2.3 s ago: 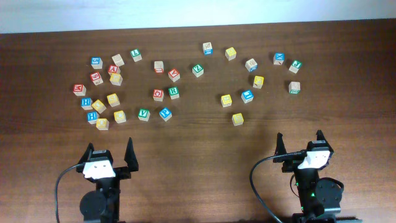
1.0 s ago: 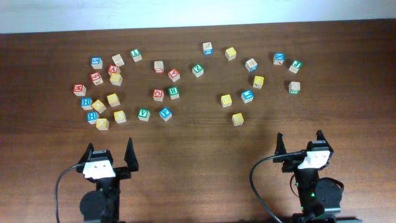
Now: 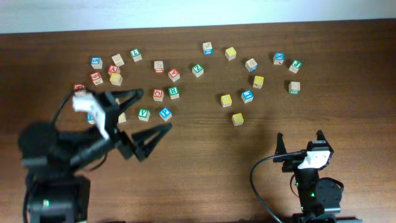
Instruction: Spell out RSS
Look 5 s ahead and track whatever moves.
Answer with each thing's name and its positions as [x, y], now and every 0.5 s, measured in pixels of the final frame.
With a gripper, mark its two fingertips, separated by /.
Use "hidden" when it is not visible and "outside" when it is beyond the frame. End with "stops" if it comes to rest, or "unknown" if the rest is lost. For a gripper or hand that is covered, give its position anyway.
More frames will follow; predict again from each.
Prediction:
green letter R block: [174, 93] hidden [174, 93] hidden hidden [183, 121] [172, 147] [168, 145] stops
robot's left gripper: [144, 94]/[169, 125] [144, 93]/[178, 100] [157, 83]/[186, 81] [167, 93]/[182, 90] [171, 92]/[177, 90] [178, 116]/[185, 114] [169, 146]/[176, 146] [162, 144]/[170, 143] [161, 144]/[171, 143] [128, 100]/[158, 89] [92, 110]/[119, 93]

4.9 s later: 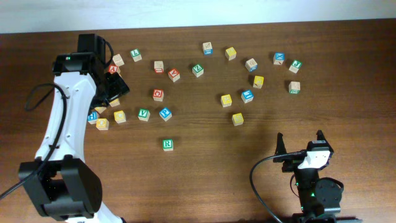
yellow letter S block: [113, 100] [113, 100] [113, 100] [113, 100] [113, 100] [113, 100] [113, 100] hidden hidden hidden [187, 141]
robot's left gripper: [91, 110]/[119, 93] [95, 121]/[122, 105] [96, 102]/[123, 87] [101, 95]/[122, 83] [103, 98]/[123, 89] [106, 100]/[119, 95] [103, 101]/[114, 96] [108, 100]/[117, 97] [110, 99]/[115, 97] [154, 102]/[158, 100] [186, 141]/[191, 141]

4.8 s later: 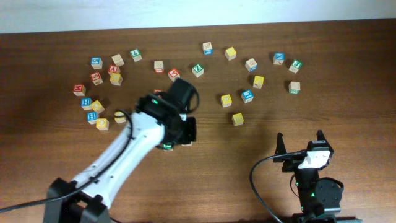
robot's left gripper: [182, 137]/[187, 136] [185, 145]/[190, 144] [188, 143]/[196, 142] [178, 123]/[192, 120] [74, 150]/[97, 125] stops
robot's right gripper: [280, 134]/[312, 132] [280, 134]/[312, 132] [280, 134]/[312, 132] [280, 134]/[312, 132] [281, 134]/[314, 132] [265, 170]/[288, 137] [268, 120]/[299, 103] [234, 118]/[262, 117] [227, 121]/[247, 116] [230, 120]/[241, 117] [229, 123]/[237, 121]

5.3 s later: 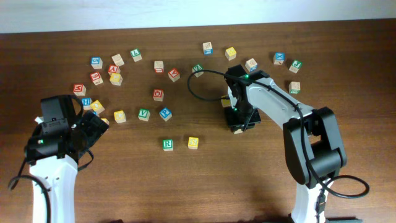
yellow letter S block: [238, 128] [225, 141] stops
robot's left gripper: [74, 151]/[97, 125] [74, 151]/[97, 125] [74, 151]/[97, 125] [74, 151]/[97, 125] [74, 151]/[97, 125] [74, 151]/[97, 125] [74, 151]/[97, 125] [74, 151]/[97, 125] [74, 149]/[97, 123] [169, 136]/[197, 140] [184, 139]/[198, 140]
robot's right gripper: [233, 130]/[240, 129] [220, 143]/[226, 142] [221, 139]/[226, 139] [218, 142]/[229, 141] [218, 141]/[226, 140] [218, 142]/[226, 142] [220, 126]/[236, 126] [272, 101]/[303, 112] [277, 92]/[309, 97] stops

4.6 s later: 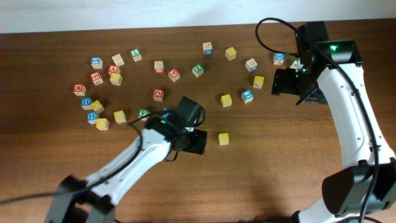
robot's left gripper: [178, 139]/[201, 142] [186, 142]/[200, 144] [190, 143]/[195, 144] [206, 143]/[212, 142] [202, 139]/[209, 138] [203, 143]/[213, 142] [205, 142]/[212, 141] [203, 139]/[215, 138] [142, 129]/[162, 124] [156, 144]/[172, 143] [163, 145]/[170, 145]

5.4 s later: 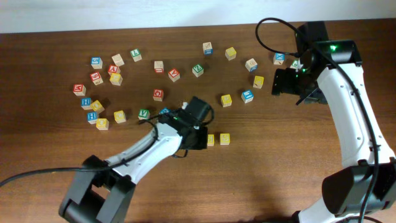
yellow letter S block: [225, 139] [225, 139] [225, 139] [225, 139] [225, 139] [222, 139] [219, 139] [216, 139] stops
robot's left gripper: [192, 140]/[198, 140] [190, 142]/[198, 142] [192, 138]/[200, 138] [189, 127]/[201, 127] [165, 126]/[165, 126] [182, 139]/[182, 139] [186, 140]/[186, 140] [191, 143]/[191, 143] [186, 137]/[186, 137] [188, 139]/[188, 139] [183, 130]/[183, 130]
robot's right gripper: [277, 92]/[310, 97] [277, 92]/[310, 97] [277, 92]/[310, 97] [277, 92]/[310, 97] [269, 97]/[295, 102] [232, 136]/[232, 136] [225, 137]/[225, 137] [223, 138]/[223, 138] [223, 142]/[223, 142] [220, 142]/[222, 142] [231, 138]/[235, 138]

